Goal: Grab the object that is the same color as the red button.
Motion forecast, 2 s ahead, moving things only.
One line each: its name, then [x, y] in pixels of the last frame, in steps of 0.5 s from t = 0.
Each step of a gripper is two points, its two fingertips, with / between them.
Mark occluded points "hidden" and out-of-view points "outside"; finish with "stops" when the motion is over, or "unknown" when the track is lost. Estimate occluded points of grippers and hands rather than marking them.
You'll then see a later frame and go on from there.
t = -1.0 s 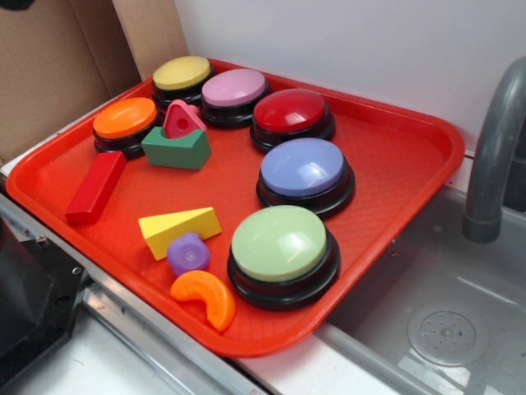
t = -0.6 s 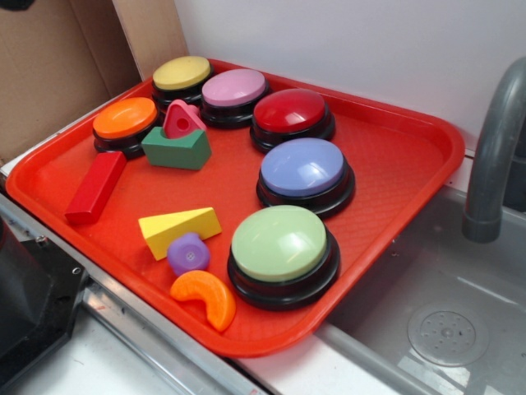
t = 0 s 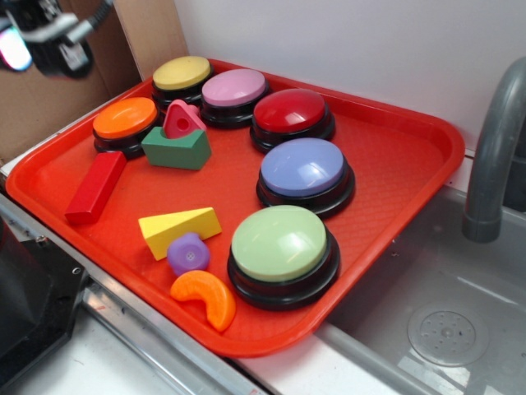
robot's right gripper: [31, 68]/[80, 71] [70, 132]/[125, 130] [78, 171]/[134, 167] [79, 187]/[131, 181] [90, 186]/[129, 182]

